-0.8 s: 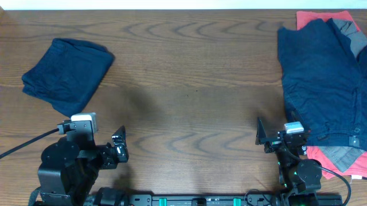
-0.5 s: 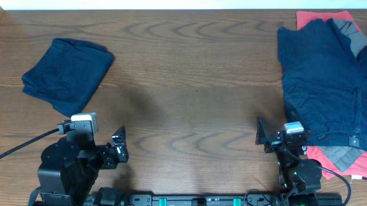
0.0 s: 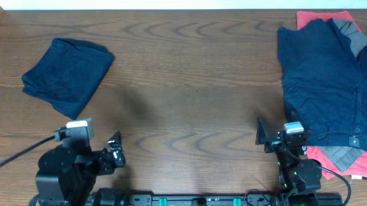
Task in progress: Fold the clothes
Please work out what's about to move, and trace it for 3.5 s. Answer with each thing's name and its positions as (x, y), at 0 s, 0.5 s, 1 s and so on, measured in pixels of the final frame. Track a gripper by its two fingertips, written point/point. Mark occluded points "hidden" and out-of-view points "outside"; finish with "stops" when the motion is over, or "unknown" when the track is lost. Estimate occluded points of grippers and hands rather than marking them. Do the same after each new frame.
robot's left gripper: (83, 138)/(118, 134) (93, 138)/(122, 131) (92, 117)/(122, 113) (98, 118)/(127, 115) stops

